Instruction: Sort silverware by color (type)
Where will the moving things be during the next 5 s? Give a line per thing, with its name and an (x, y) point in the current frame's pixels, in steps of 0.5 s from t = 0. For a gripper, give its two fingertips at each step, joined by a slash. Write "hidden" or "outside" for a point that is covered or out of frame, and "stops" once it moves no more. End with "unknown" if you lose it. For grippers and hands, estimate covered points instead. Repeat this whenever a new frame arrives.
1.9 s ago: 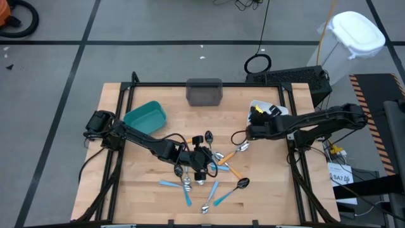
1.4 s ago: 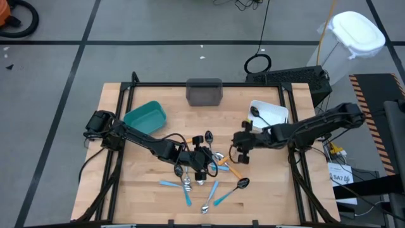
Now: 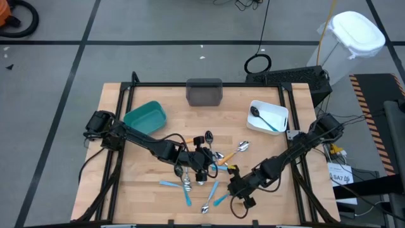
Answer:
black spoon with teal handle: (232, 191) (232, 191) (232, 190) (231, 189) (231, 188) (231, 187) (231, 186) (231, 182) (231, 176) (233, 170) (236, 159)
silver spoon with light blue handle: (210, 198) (210, 198) (208, 196) (205, 194) stops
robot's right gripper: (230, 194)/(228, 190) (234, 191)/(231, 183) (235, 186)/(234, 183) (234, 184)/(234, 183) (234, 183)/(234, 183) (235, 183)/(235, 183) (235, 183)/(235, 183) (234, 179)/(233, 179) (235, 173)/(234, 172) (236, 168)/(236, 168) (241, 157)/(241, 157)

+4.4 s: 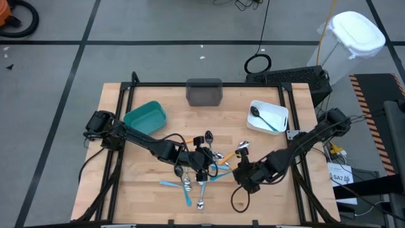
black spoon with teal handle: (232, 172) (235, 161) (240, 150) (245, 139) (250, 131) (253, 122) (256, 119) (258, 116) (260, 115) (262, 116) (265, 114)
robot's right gripper: (236, 170)/(236, 170) (240, 159)/(240, 159) (243, 149)/(243, 148) (248, 138)/(248, 138) (252, 130)/(252, 130) (256, 123)/(256, 123) (259, 119)/(259, 119) (262, 116)/(262, 115) (266, 114)/(266, 113) (267, 117)/(268, 116) (271, 116)/(272, 115)

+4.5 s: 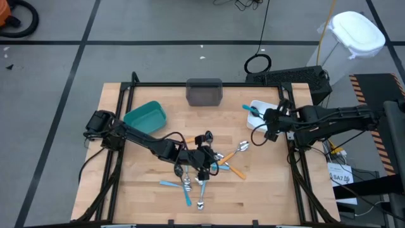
black spoon with teal handle: (262, 116) (265, 114) (268, 113) (271, 112) (269, 112) (268, 114) (267, 117) (266, 118) stops
robot's right gripper: (267, 117)/(268, 116) (271, 116)/(272, 115) (275, 114)/(276, 114) (276, 114)/(276, 114) (275, 114)/(275, 114) (273, 116)/(273, 116) (272, 118)/(272, 118) (273, 118)/(273, 118) (272, 118)/(273, 118) (271, 119)/(274, 115) (261, 124)/(265, 120)

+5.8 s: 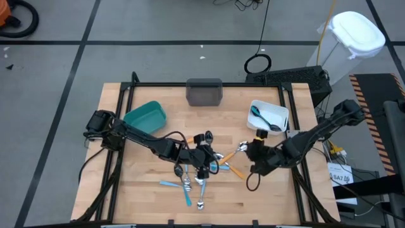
robot's left gripper: (216, 153)/(216, 158) (203, 155)/(204, 160) (204, 148)/(206, 153) (209, 144)/(212, 148) (208, 143)/(211, 147) (203, 143)/(207, 146) (205, 145)/(209, 147) (208, 147)/(212, 149) (207, 146)/(211, 148) (209, 144)/(212, 146) (209, 138)/(212, 141)

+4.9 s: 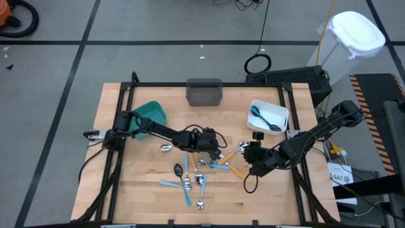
black spoon with teal handle: (211, 149) (209, 146) (209, 144) (211, 144) (214, 145) (211, 149) (200, 155) (184, 159) (195, 167) (220, 181) (233, 182)
silver spoon with light blue handle: (214, 165) (210, 161) (208, 160) (209, 166) (211, 171) stops
robot's left gripper: (210, 139)/(213, 143) (207, 137)/(210, 141) (209, 140)/(210, 142) (212, 141)/(212, 142) (220, 141)/(220, 141) (220, 145)/(220, 145) (211, 156)/(211, 156) (188, 157)/(188, 157) (200, 167)/(200, 167) (234, 191)/(234, 191) (240, 183)/(240, 183)
robot's right gripper: (242, 152)/(243, 147) (242, 152)/(243, 147) (242, 152)/(243, 147) (242, 152)/(243, 147) (245, 152)/(246, 147) (250, 154)/(250, 149) (248, 158)/(248, 153) (246, 160)/(246, 154) (242, 164)/(241, 159) stops

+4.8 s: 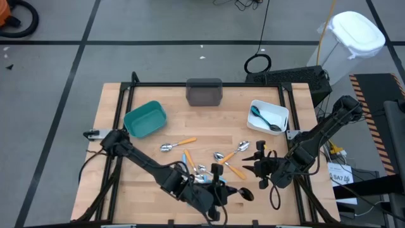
black spoon with teal handle: (232, 188) (235, 174) (235, 161) (233, 157) (232, 155) (231, 153) (232, 156) (234, 161) (235, 164) stops
robot's left gripper: (238, 190)/(238, 190) (241, 172)/(241, 172) (239, 162)/(239, 162) (236, 150)/(236, 150) (234, 148)/(234, 148) (234, 150)/(234, 150) (236, 157)/(236, 157) (237, 161)/(237, 161) (237, 166)/(237, 166) (238, 168)/(238, 169) (238, 162)/(238, 166)
robot's right gripper: (243, 166)/(242, 160) (245, 164)/(245, 159) (251, 156)/(251, 151) (245, 151)/(247, 146) (237, 156)/(239, 150) (230, 156)/(232, 151) (228, 162)/(230, 153) (228, 168)/(229, 158) (226, 173)/(226, 164) (226, 171)/(226, 168) (233, 166)/(233, 164)

